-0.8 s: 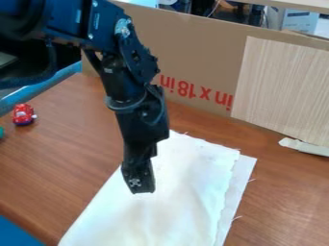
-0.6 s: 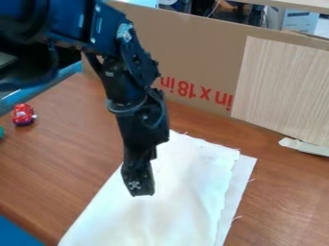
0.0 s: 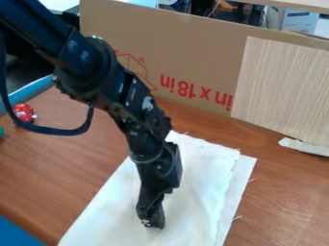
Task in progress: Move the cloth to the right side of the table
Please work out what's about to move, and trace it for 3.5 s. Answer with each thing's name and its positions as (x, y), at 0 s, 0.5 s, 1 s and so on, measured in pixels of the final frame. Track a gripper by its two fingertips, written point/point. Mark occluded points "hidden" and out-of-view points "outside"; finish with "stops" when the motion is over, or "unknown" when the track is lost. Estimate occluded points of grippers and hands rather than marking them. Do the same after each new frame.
white folded cloth: (165, 209) (172, 199) (178, 190) (188, 191) (199, 198) (207, 200) stops
black robot gripper: (157, 228)/(162, 219) (168, 208)/(173, 198) (177, 195)/(180, 187) (189, 196)/(192, 187) (202, 207)/(205, 197) (211, 209)/(221, 190) (214, 207)/(233, 181) (212, 207)/(235, 183)

